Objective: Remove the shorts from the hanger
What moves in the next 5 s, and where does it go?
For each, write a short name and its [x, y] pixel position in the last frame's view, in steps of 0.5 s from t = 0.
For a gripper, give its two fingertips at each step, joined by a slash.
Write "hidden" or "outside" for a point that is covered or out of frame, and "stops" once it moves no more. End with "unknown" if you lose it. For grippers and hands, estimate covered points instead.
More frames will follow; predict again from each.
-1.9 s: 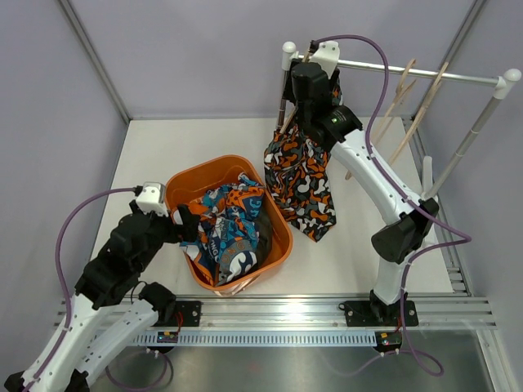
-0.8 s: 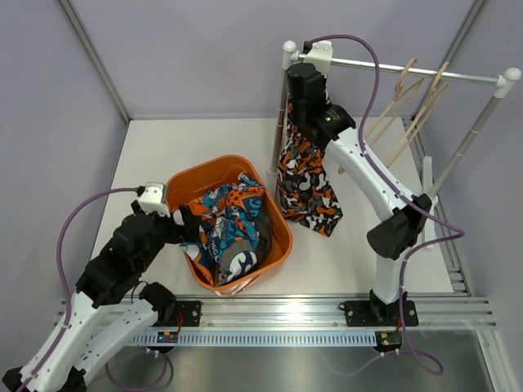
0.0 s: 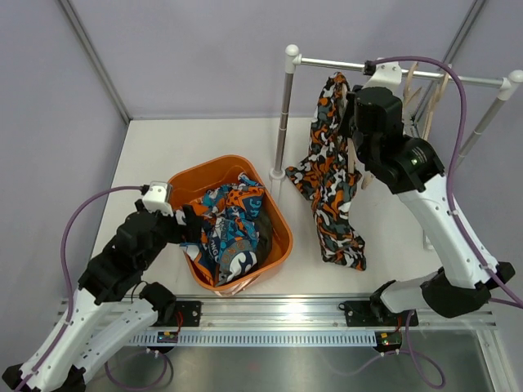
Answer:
orange camouflage shorts: [331, 176] [345, 222] [343, 233] [343, 233] [343, 234] [347, 233] [349, 240] [351, 246] [349, 249] [345, 302] [321, 300]
beige hanger: [350, 127] [362, 175] [360, 186] [364, 188] [365, 188] [366, 189] [367, 194] [366, 192] [362, 183] [357, 171] [359, 164]
robot's left gripper: [173, 214]/[203, 217] [208, 202]/[236, 213] [293, 159]/[325, 171] [317, 166]/[347, 175] [328, 168]/[337, 171] [316, 154]/[318, 154] [317, 145]/[317, 145] [312, 162]/[313, 162] [329, 193]/[329, 194] [338, 323]/[338, 323] [308, 228]/[308, 229]
robot's right gripper: [348, 110]/[349, 110] [354, 163]/[355, 164] [350, 177]/[351, 177] [356, 177]/[357, 177] [356, 178]/[357, 178] [359, 184]/[360, 184] [362, 188]/[363, 188] [368, 186]/[369, 186] [368, 174]/[369, 174] [357, 144]/[358, 144] [363, 132]/[364, 132]

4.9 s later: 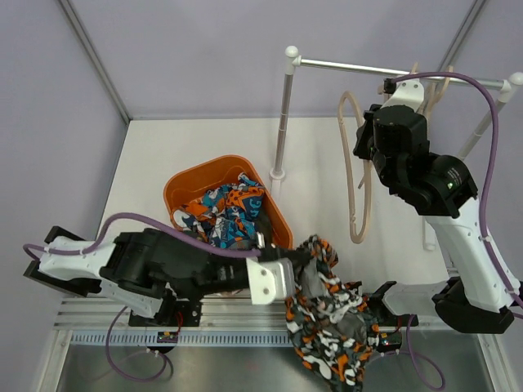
orange camouflage shorts: [330, 314] [250, 185] [201, 196] [219, 219] [234, 222] [239, 213] [234, 213] [225, 215] stops
beige hanger: [358, 163] [364, 167] [365, 171] [370, 181] [370, 189] [368, 193] [366, 184] [364, 159] [364, 124] [364, 113] [363, 114]
orange plastic basket: [229, 223] [229, 223] [229, 223] [229, 223] [237, 215] [246, 208] [243, 210] [237, 212] stops
white and silver clothes rack: [387, 132] [387, 132] [387, 132] [387, 132] [391, 129] [405, 129] stops
robot's left gripper: [314, 257]/[314, 257] [179, 74]/[179, 75] [145, 76]/[146, 76] [241, 168]/[241, 168] [226, 216]/[226, 216] [238, 202]/[245, 196] [211, 206]/[231, 193] [188, 165]/[216, 154] [171, 164]/[201, 158] [166, 165]/[197, 161] [169, 167]/[200, 163]
robot's right gripper: [362, 131]/[363, 131] [369, 134]/[370, 134] [370, 137]/[371, 137] [373, 148]/[374, 148] [375, 157]/[376, 157] [371, 162]/[372, 162] [368, 156]/[369, 156] [366, 130]/[368, 130] [370, 93]/[371, 93] stops

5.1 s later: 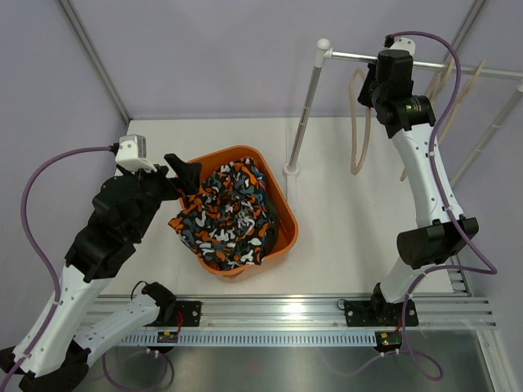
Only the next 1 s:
robot's left gripper: [169, 167]/[200, 163] [169, 168]/[200, 164] [175, 172]/[208, 175]
robot's right gripper: [366, 92]/[368, 92] [365, 97]/[379, 101] [377, 116]/[411, 126]

